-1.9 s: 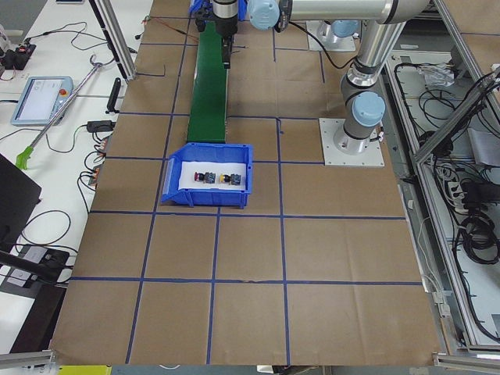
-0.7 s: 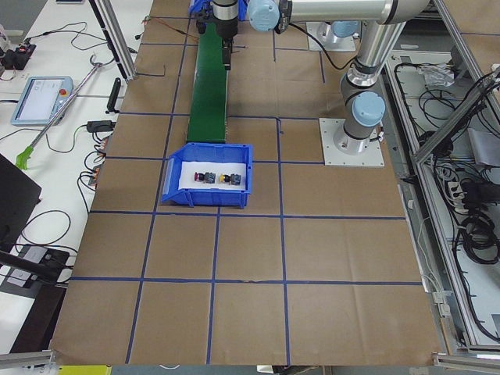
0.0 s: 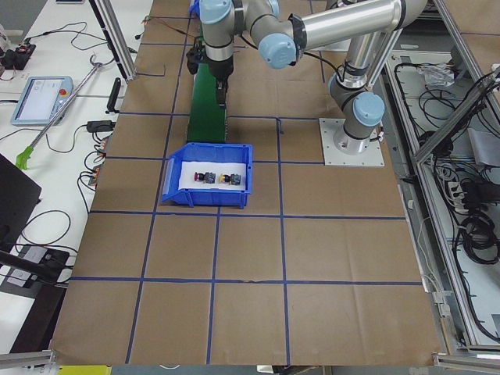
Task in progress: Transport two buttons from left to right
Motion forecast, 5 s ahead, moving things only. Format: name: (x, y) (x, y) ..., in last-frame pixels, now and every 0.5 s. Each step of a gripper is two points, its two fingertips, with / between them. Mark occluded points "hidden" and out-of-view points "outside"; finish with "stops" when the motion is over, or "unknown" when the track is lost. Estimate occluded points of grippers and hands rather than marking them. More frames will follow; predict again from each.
yellow push button: (230, 179) (230, 179) (230, 179) (230, 179) (230, 179) (229, 179) (226, 177) (223, 175) (220, 170) (216, 152) (212, 134)
robot's left gripper: (223, 110)/(225, 91) (233, 152)/(235, 129) (233, 167)/(235, 146) (232, 179)/(234, 158) (233, 187)/(234, 167) (232, 187)/(234, 168) (231, 188)/(233, 171) (228, 182)/(228, 174) (219, 175)/(220, 166) (220, 163)/(221, 153) (216, 146)/(216, 136)

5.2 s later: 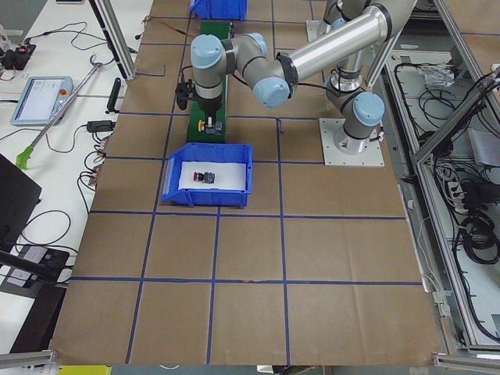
yellow push button: (210, 127) (208, 120) (205, 113) (206, 113) (207, 114) (207, 115) (208, 110) (208, 108) hidden hidden hidden
robot's left gripper: (211, 130)/(211, 121) (209, 109)/(209, 101) (208, 118)/(208, 110) (208, 123)/(207, 116) (207, 124)/(207, 112) (204, 113)/(203, 96) (206, 99)/(205, 82) (202, 116)/(203, 97) (202, 149)/(206, 128) (203, 169)/(206, 148) (197, 179)/(200, 158)

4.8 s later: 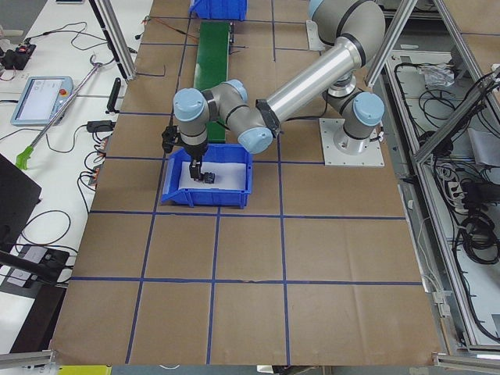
yellow push button: hidden hidden hidden (210, 88) (210, 84) (210, 81) (210, 78) (211, 74) (211, 72) hidden hidden
red push button: (205, 177) (205, 177) (205, 177) (204, 177) (203, 175) (202, 172) (204, 152) (205, 131) (205, 113) stops
robot's left gripper: (199, 175)/(202, 154) (196, 178)/(198, 157) (198, 182)/(200, 162) (202, 185)/(205, 166) (202, 182)/(203, 173) (200, 178)/(201, 170) (208, 162)/(209, 154) (210, 148)/(211, 139) (204, 115)/(204, 107) (205, 110)/(205, 103) (203, 123)/(203, 116)

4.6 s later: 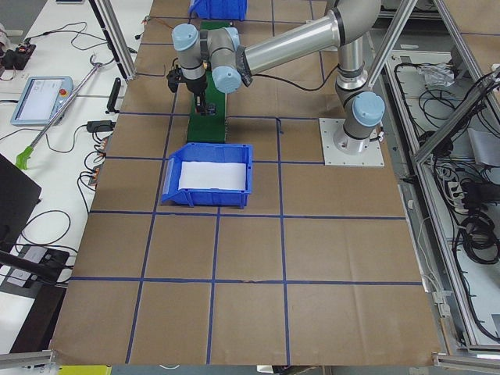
yellow push button: hidden hidden hidden hidden (212, 53) (212, 51) (213, 48) (213, 45) (213, 42) (213, 39) hidden
red push button: (205, 109) (206, 112) (206, 115) (206, 118) (207, 114) (207, 110) (207, 106) (208, 102) (208, 98) (209, 94) (209, 91)
robot's left gripper: (204, 114)/(204, 107) (203, 124)/(203, 117) (205, 125)/(205, 118) (198, 117)/(198, 101) (208, 91)/(209, 74) (224, 73)/(225, 58) (230, 73)/(231, 57) stops
robot's right gripper: outside outside outside outside outside outside (220, 8)/outside (207, 20)/(209, 10) (210, 32)/(212, 22) (214, 38)/(216, 28) (213, 41)/(214, 30)

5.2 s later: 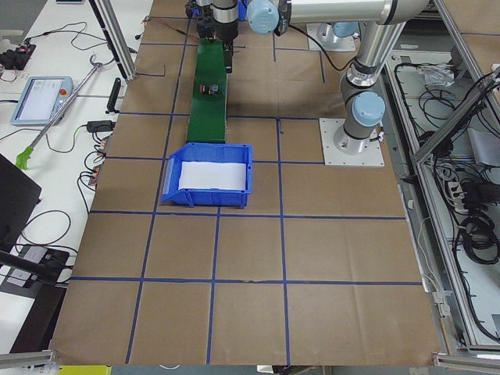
red push button: (209, 89) (209, 86) (209, 83) (210, 79) (210, 76) (210, 73) (210, 69) (211, 66) (211, 63) (212, 60) (212, 57)
robot's right gripper: (213, 41)/(214, 31) (214, 36)/(214, 29) (213, 21)/(213, 16) outside outside outside outside (232, 5)/(233, 1) outside outside outside

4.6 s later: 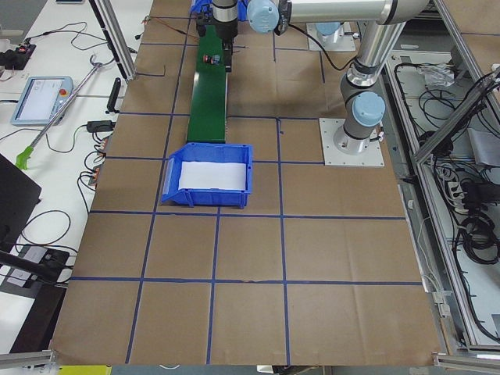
red push button: (212, 59) (212, 57) (212, 54) (212, 51) (212, 49) (212, 46) (213, 43) (213, 41) hidden hidden hidden
robot's right gripper: outside outside (217, 0)/outside (217, 13)/(219, 2) (214, 22)/(217, 12) (210, 31)/(213, 21) (209, 34)/(212, 24) (211, 38)/(214, 28) (214, 43)/(217, 33) (216, 35)/(217, 30) (213, 5)/(215, 0)

